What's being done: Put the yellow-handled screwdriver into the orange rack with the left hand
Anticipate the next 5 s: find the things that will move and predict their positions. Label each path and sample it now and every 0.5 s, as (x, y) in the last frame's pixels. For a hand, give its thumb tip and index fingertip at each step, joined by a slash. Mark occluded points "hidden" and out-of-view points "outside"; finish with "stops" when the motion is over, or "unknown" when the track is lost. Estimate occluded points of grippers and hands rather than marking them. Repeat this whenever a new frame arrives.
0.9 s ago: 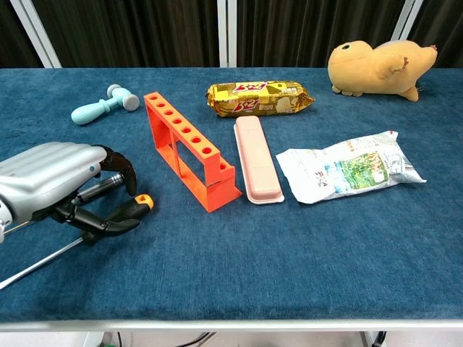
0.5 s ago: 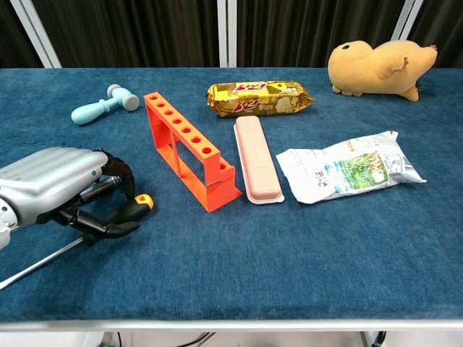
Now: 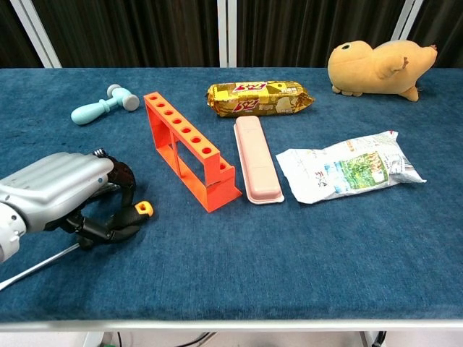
yellow and black handled screwdriver: (99, 233) (91, 191) (51, 82) (80, 23) (148, 12) (177, 14) (182, 22) (179, 27) (180, 40) (178, 63) (167, 85)
orange rack: (191, 154) (191, 154) (191, 154) (191, 154) (191, 154) (191, 154) (191, 154) (191, 154) (191, 152) (189, 150) (183, 146)
left robot hand: (138, 228)/(126, 207) (126, 189)/(118, 163) (77, 71)/(59, 48) outside outside outside outside outside (188, 3)/(187, 0) (187, 16)/(191, 4) (167, 15)/(180, 10)

